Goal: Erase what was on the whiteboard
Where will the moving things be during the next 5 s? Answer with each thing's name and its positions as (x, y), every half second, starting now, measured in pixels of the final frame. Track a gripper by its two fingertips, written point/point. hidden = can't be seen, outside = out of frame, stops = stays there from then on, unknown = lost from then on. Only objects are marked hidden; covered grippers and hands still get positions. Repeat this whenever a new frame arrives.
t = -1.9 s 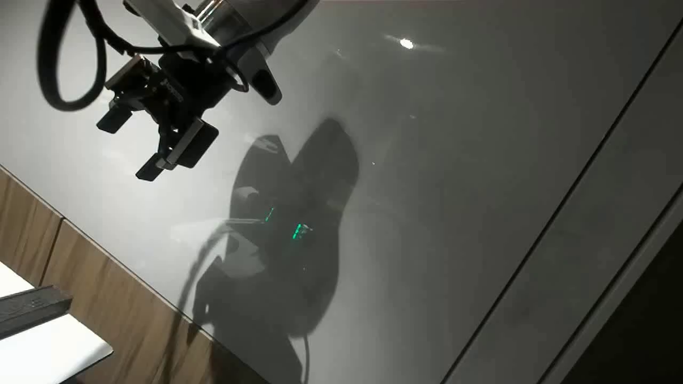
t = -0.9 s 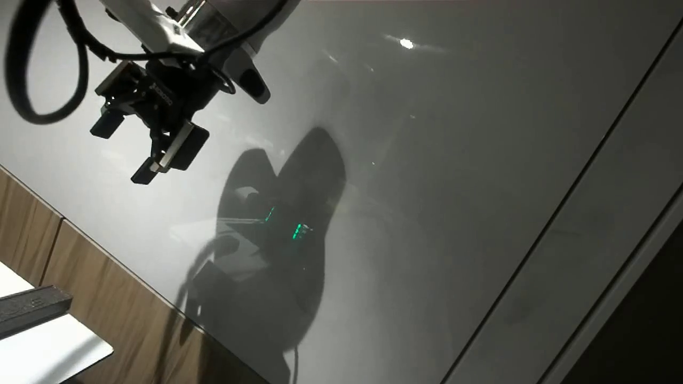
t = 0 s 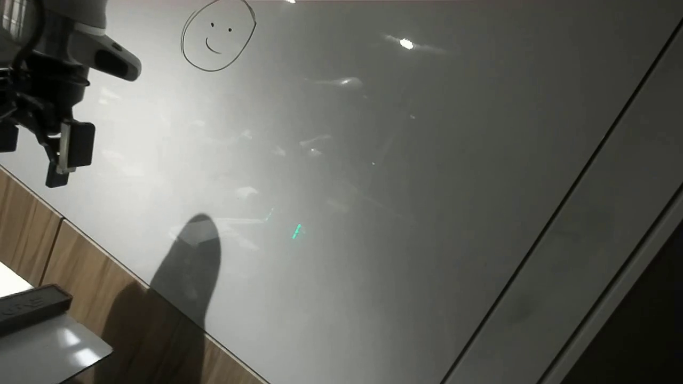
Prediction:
black whiteboard eraser: (19, 314) (19, 314) (19, 314) (19, 314) (19, 314) (19, 314) (19, 314) (20, 316) (28, 304) (42, 279) (76, 237)
gripper: (54, 185)/(5, 154) (48, 229)/(3, 205) (14, 291)/outside (14, 283)/outside (17, 296)/outside (38, 303)/outside (51, 310)/(7, 286) (51, 317)/(10, 294) (42, 322)/(17, 308) (49, 301)/(25, 287) (102, 237)/(80, 225)

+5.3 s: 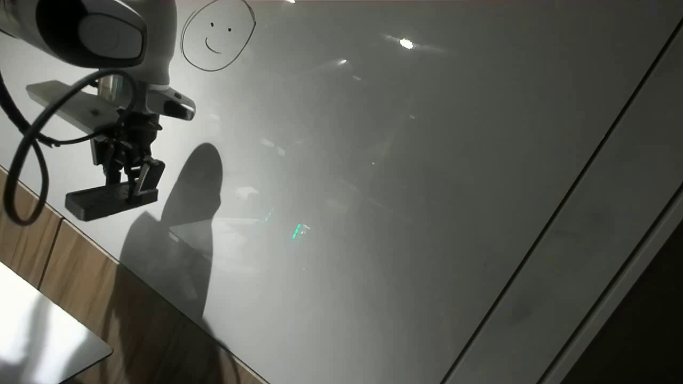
black whiteboard eraser: (111, 201) (152, 154) (156, 121) (152, 82) (160, 51) (159, 46) (157, 63) (159, 72) (161, 81) (179, 86) (188, 87)
gripper: (134, 204)/(114, 192) (174, 155)/(155, 144) (177, 126)/(157, 113) (174, 88)/(154, 74) (182, 53)/(162, 39) (179, 48)/(159, 35) (176, 67)/(157, 55) (174, 79)/(156, 67) (179, 83)/(161, 72) (194, 84)/(176, 74) (201, 86)/(184, 76)

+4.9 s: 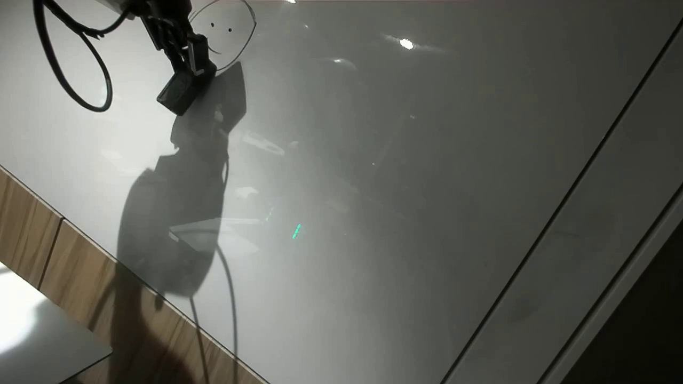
black whiteboard eraser: (187, 87) (193, 87) (201, 74) (214, 61) (230, 49) (244, 43) (248, 57) (241, 60) (215, 51) (181, 35) (177, 36)
gripper: (199, 85)/(182, 75) (202, 85)/(186, 76) (209, 73)/(192, 64) (229, 48)/(212, 41) (251, 32)/(233, 26) (257, 36)/(239, 30) (259, 55)/(242, 49) (257, 57)/(239, 50) (226, 48)/(210, 39) (183, 27)/(166, 16) (166, 20)/(149, 9)

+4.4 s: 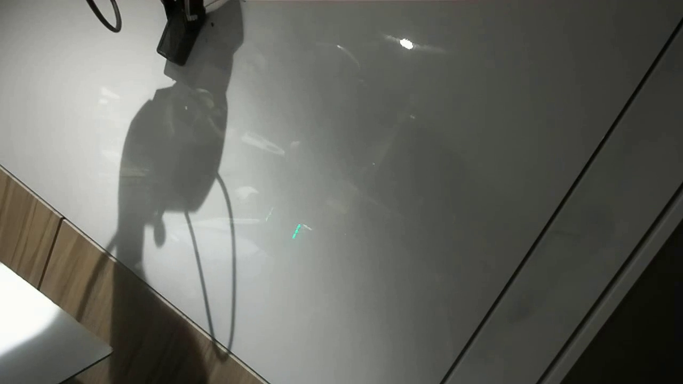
black whiteboard eraser: (181, 35) (177, 36) (173, 37) (175, 40) (186, 48) (198, 57) (210, 62) (229, 53) (240, 29) (225, 8) (202, 2)
gripper: (191, 32)/(174, 21) (163, 18)/(146, 6) (176, 31)/(159, 19) (186, 39)/(169, 29) (197, 48)/(181, 39) (208, 56)/(192, 47) (220, 61)/(204, 53) (240, 50)/(223, 43) (254, 26)/(237, 19) (236, 1)/outside outside

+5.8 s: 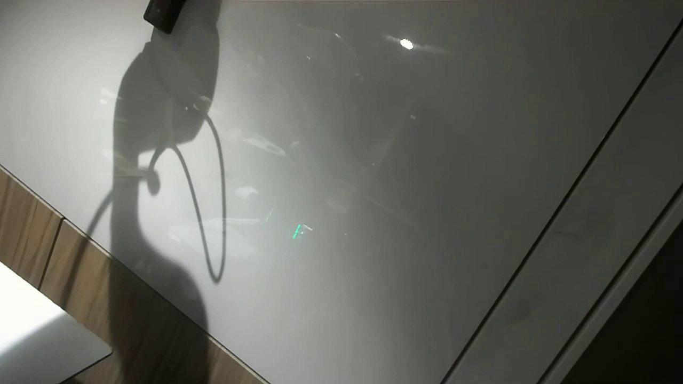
black whiteboard eraser: (170, 4) (164, 57) (159, 110) (108, 142) (56, 175) (7, 218) (8, 252) (9, 277) (14, 288) (21, 293) (28, 298)
gripper: (180, 1)/outside (167, 60)/(151, 51) (172, 108)/(155, 99) (124, 120)/(104, 111) (76, 171)/(54, 161) (21, 214)/outside (15, 255)/outside (25, 279)/outside (35, 291)/(9, 280) (42, 295)/(17, 284) (48, 295)/(24, 284)

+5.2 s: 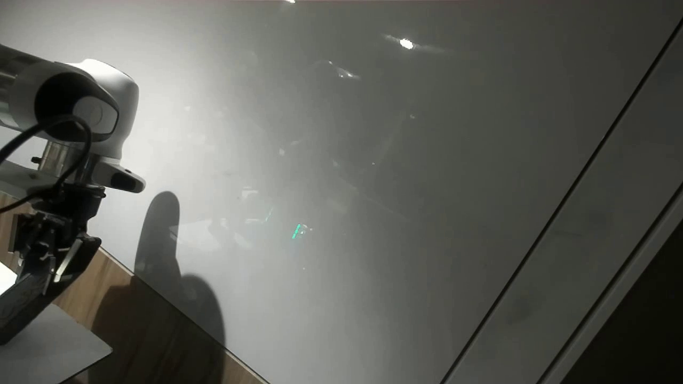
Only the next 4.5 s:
black whiteboard eraser: (31, 300) (22, 306) (0, 291) (17, 290) (21, 293) (19, 299) (20, 305) (28, 319) (32, 326) (32, 326)
gripper: (52, 295)/(28, 284) (43, 305)/(19, 294) (7, 302)/outside (36, 293)/(13, 281) (43, 293)/(22, 282) (37, 300)/(14, 287) (45, 297)/(9, 276) (43, 298)/(7, 276) stops

